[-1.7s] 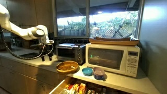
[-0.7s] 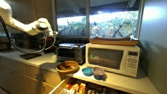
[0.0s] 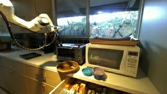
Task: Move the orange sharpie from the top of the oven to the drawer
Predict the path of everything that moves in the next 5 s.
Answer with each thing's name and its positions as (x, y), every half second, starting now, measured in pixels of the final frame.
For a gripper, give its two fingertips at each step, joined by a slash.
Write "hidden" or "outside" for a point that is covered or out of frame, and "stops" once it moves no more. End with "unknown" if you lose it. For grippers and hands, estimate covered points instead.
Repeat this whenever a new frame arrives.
gripper: (62, 46)/(59, 47) (68, 39)/(67, 39) (70, 38)/(70, 38) (70, 38)/(70, 38) (70, 38)/(70, 38) (70, 38)/(70, 38) (72, 37)/(72, 35) (73, 37)/(74, 34) (73, 40)/(74, 39) (73, 41)/(74, 40) (73, 43)/(74, 42)

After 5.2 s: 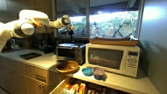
orange sharpie marker: (74, 45) (74, 45) (74, 45) (74, 44) (74, 43) (71, 36) (68, 34) (68, 34) (72, 34) (71, 38) (71, 47)
gripper: (74, 44)/(75, 43) (75, 45)/(75, 44) (76, 45)/(76, 44) (76, 45)/(76, 45) (75, 43)/(75, 43) (72, 35)/(72, 35) (68, 34)/(68, 34) (68, 34)/(68, 34) (73, 34)/(73, 34) (72, 37)/(72, 38) (71, 39)/(71, 40)

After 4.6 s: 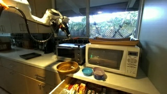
orange sharpie marker: (71, 39) (71, 49) (71, 58) (73, 70) (76, 81) (77, 89) hidden hidden hidden hidden hidden
gripper: (72, 38)/(72, 39) (72, 41)/(72, 41) (70, 58)/(70, 59) (68, 76)/(69, 77) (72, 77)/(73, 77) (82, 92)/(83, 92) outside outside outside outside outside

